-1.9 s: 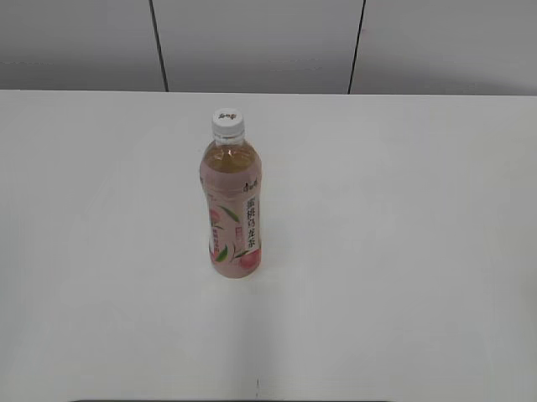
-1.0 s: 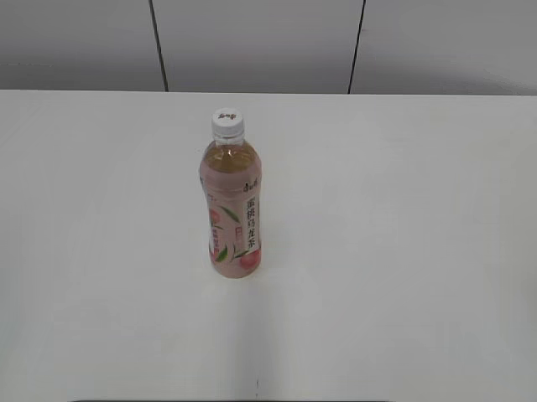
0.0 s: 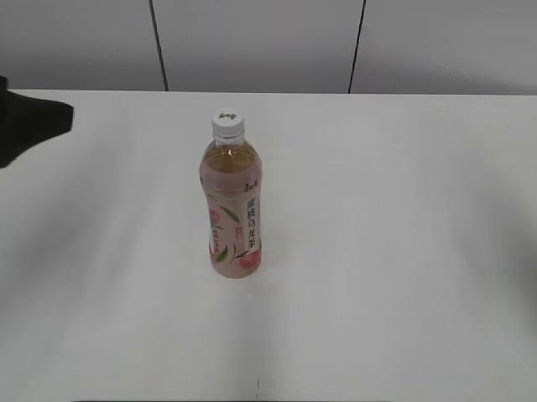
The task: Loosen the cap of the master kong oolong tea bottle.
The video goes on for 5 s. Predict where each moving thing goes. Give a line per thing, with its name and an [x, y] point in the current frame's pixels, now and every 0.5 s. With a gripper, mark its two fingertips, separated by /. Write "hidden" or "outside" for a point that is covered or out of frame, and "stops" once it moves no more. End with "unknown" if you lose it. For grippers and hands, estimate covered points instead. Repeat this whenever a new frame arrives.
white bottle cap: [228, 122] [228, 122] [228, 122] [228, 122] [228, 122] [228, 122] [228, 122] [229, 123] [233, 125] [244, 127] [252, 129]
robot's left gripper: [12, 87]/[56, 106] [74, 119]/[116, 142] [112, 144]/[146, 172] [89, 230]/[123, 252] [83, 152]/[129, 176] [178, 188]/[214, 220] [199, 220]/[236, 252] [231, 165]/[270, 191] [237, 172]/[265, 190] [251, 176]/[277, 199] [247, 175]/[273, 199]
robot's right gripper: outside [530, 125]/outside [529, 123]/outside [529, 123]/outside [528, 123]/outside [528, 121]/outside [528, 124]/outside [528, 125]/outside [529, 130]/outside [438, 78]/[479, 73] [313, 82]/[353, 83]

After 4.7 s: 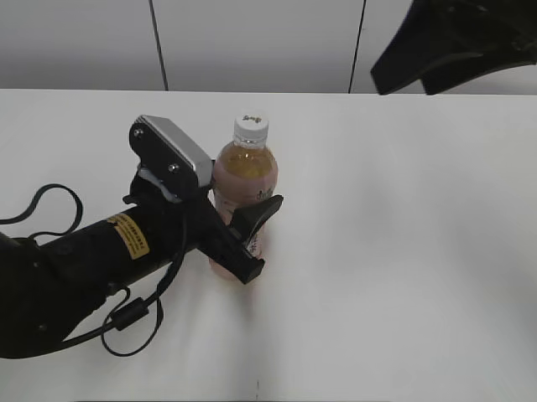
white bottle cap: [251, 127] [253, 130] [254, 132] [256, 135] [258, 138] [260, 141] stops
robot's right gripper: [372, 89]/[411, 87] [298, 74]/[338, 77] [291, 84]/[332, 88] [255, 120]/[295, 121] [257, 130]/[298, 135] [235, 135]/[278, 148] [247, 139]/[288, 150] [246, 137]/[287, 148] stops

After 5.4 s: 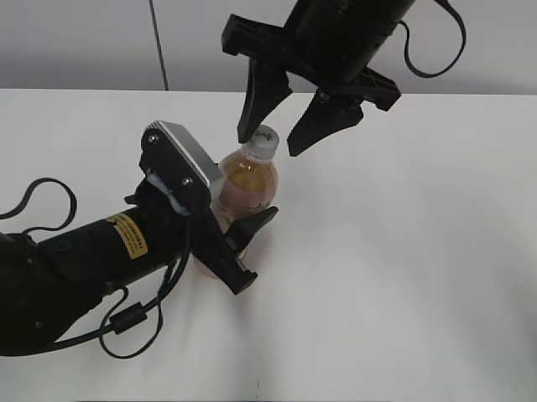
robot's right gripper: [245, 135]/[286, 146] [245, 135]/[286, 146] [242, 130]/[283, 141] [235, 146]/[271, 155] [243, 152]/[272, 158] [255, 164]/[274, 156] [245, 159]/[276, 155] [245, 125]/[287, 126] [244, 132]/[282, 133] [240, 132]/[277, 134] [240, 133]/[277, 135]

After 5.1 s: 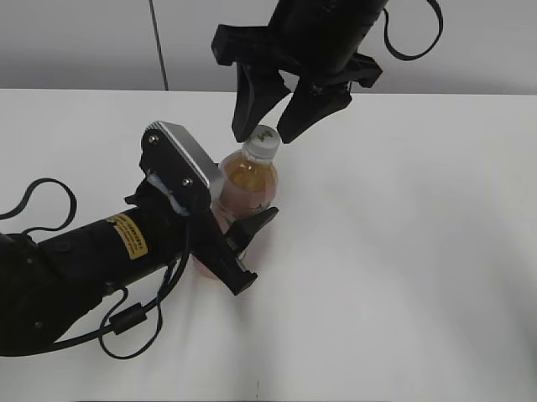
pink oolong tea bottle: [238, 206] [238, 206] [238, 206] [238, 206] [238, 205] [237, 203] [237, 203] [235, 203] [237, 197] [238, 192] [240, 186]
white bottle cap: [262, 141] [262, 142] [262, 142] [261, 143] [258, 143] [255, 143] [256, 142] [262, 139] [286, 116] [309, 94] [333, 71]
robot's left gripper: [246, 176]/[271, 204] [246, 176]/[271, 204] [246, 176]/[271, 204] [246, 176]/[271, 204] [246, 176]/[271, 204] [245, 174]/[269, 202] [244, 174]/[269, 203] [243, 173]/[268, 202] [245, 165]/[270, 194] [246, 166]/[271, 195] [247, 154]/[274, 181]
robot's right gripper: [242, 133]/[279, 134] [245, 137]/[282, 138] [246, 138]/[271, 138] [249, 142]/[268, 135] [253, 147]/[256, 130] [256, 150]/[247, 128] [266, 150]/[244, 129] [275, 147]/[248, 133] [283, 132]/[255, 119] [295, 126]/[267, 116] [346, 79]/[324, 60]

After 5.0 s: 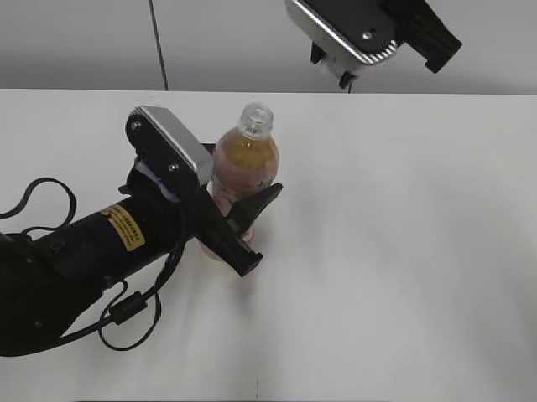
pink oolong tea bottle: [240, 186] [224, 177] [219, 182] [219, 195] [221, 200] [218, 204] stops
white bottle cap: [333, 71] [370, 118] [393, 176] [383, 216] stops
robot's left gripper: [247, 154]/[274, 181] [227, 145]/[258, 162] [218, 149]/[249, 163] [220, 164]/[250, 178] [220, 161]/[254, 179] [187, 178]/[227, 200] [118, 197]/[161, 216] [67, 218]/[109, 243] outside outside outside
robot's right gripper: [346, 79]/[324, 60] [364, 123]/[368, 105] [386, 186]/[399, 178] [369, 226]/[388, 216] [365, 222]/[390, 210] [374, 197]/[400, 184] [404, 170]/[437, 161] [494, 177]/[535, 166] outside outside outside

